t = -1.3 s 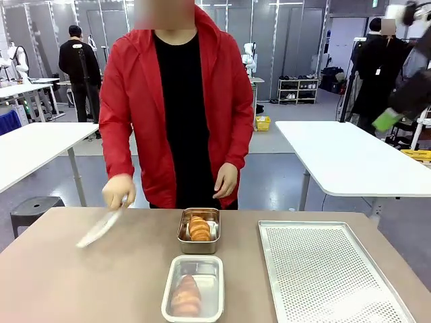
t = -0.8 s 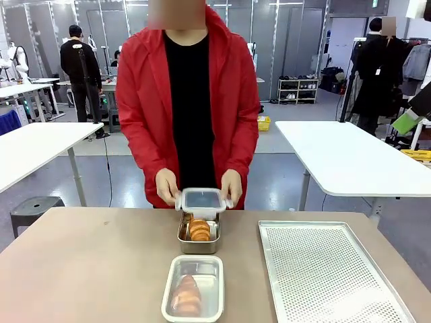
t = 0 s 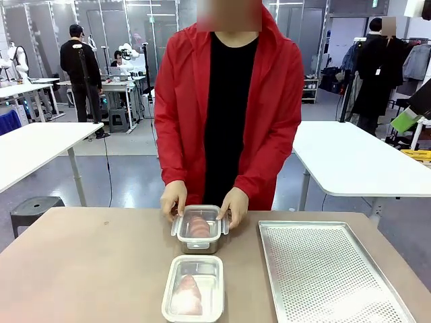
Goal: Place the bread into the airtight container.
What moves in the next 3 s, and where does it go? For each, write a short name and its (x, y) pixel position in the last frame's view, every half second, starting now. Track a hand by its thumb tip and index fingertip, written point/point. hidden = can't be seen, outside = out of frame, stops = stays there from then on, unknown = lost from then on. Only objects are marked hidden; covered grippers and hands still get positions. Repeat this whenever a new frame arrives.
human hand on the left: (181, 215)/(172, 221) (182, 215)/(175, 223) (189, 221)/(185, 232) (203, 232)/(201, 247) (200, 231)/(199, 242) (176, 220)/(173, 229) (152, 210)/(148, 215)
human hand on the right: (218, 218)/(230, 227) (218, 217)/(225, 227) (212, 212)/(214, 222) (200, 205)/(200, 213) (202, 203)/(203, 214) (221, 205)/(223, 213) (239, 207)/(244, 212)

